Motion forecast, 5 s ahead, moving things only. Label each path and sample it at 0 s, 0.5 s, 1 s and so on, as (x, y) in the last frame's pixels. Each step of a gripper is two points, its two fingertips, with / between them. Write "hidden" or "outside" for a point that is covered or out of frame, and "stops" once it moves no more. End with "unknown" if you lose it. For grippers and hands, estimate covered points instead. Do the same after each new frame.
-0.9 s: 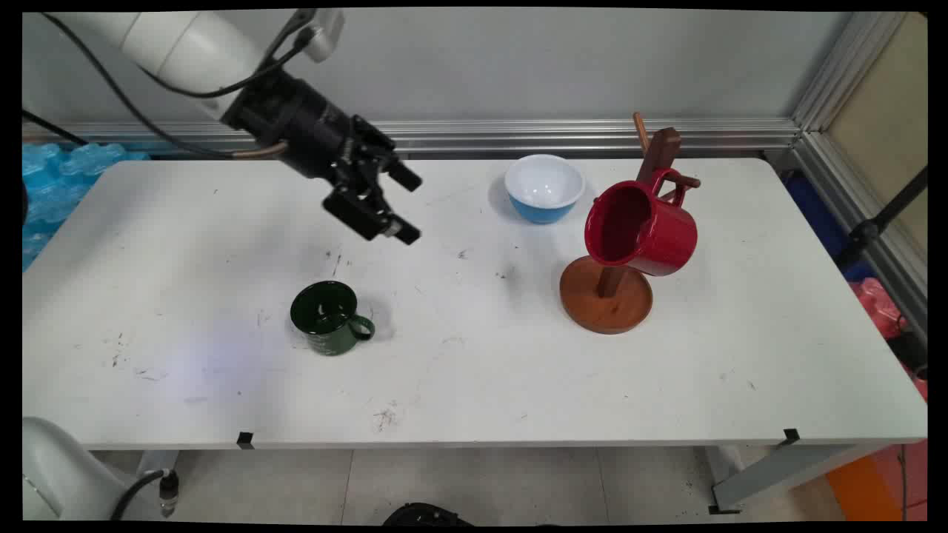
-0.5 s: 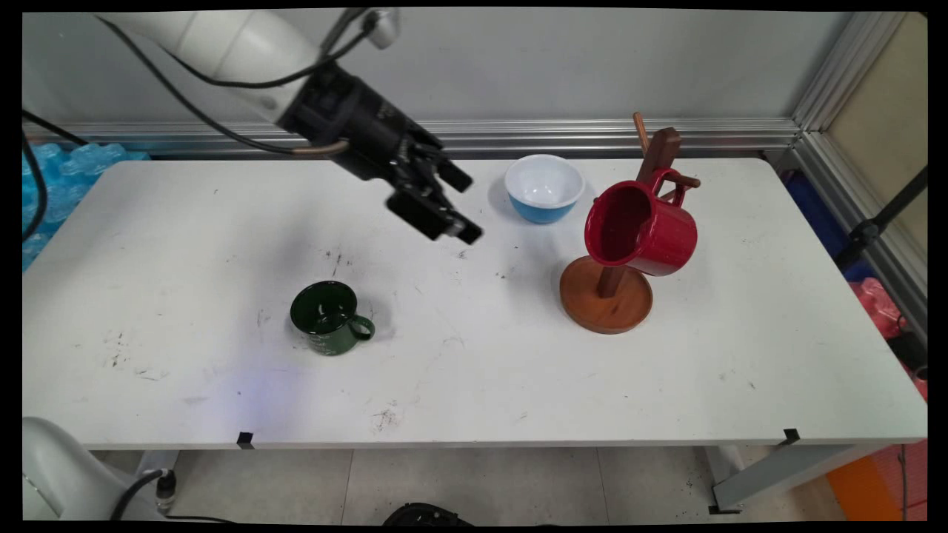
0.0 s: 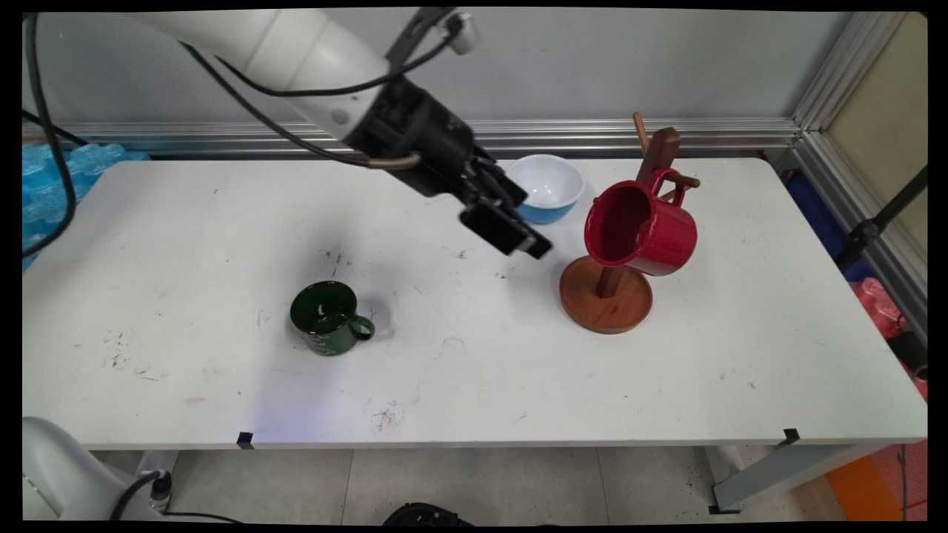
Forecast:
red mug: (641, 225) (641, 225) (641, 225) (641, 225) (642, 224) (645, 219) (647, 213) (640, 204) (632, 203) (628, 211) (631, 219)
black robot gripper: (547, 250)/(523, 198) (617, 270)/(583, 219) (669, 280)/(630, 231) (693, 282)/(651, 232) (698, 278)/(656, 231) (687, 262)/(662, 233) (677, 246)/(668, 235) (669, 236)/(660, 226) (661, 236)/(652, 226) (657, 245)/(648, 235) (657, 256)/(649, 246)

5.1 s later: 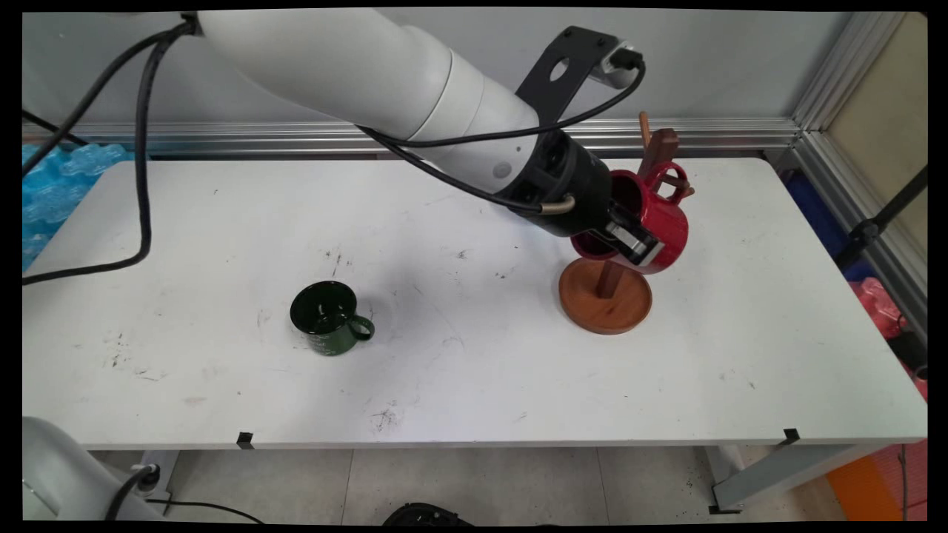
red mug: (631, 221) (644, 229) (647, 240) (616, 245) (538, 224) (465, 197) (424, 189) (395, 202) (374, 221) (363, 236) (362, 241)
black robot gripper: (658, 258)/(649, 247) (673, 269)/(664, 258) (675, 281)/(666, 271) (639, 287)/(632, 275) (552, 263)/(547, 251) (473, 232)/(470, 220) (427, 219)/(425, 209) (392, 231)/(391, 221) (365, 247)/(365, 237) (351, 259)/(353, 249) (353, 272)/(357, 241)

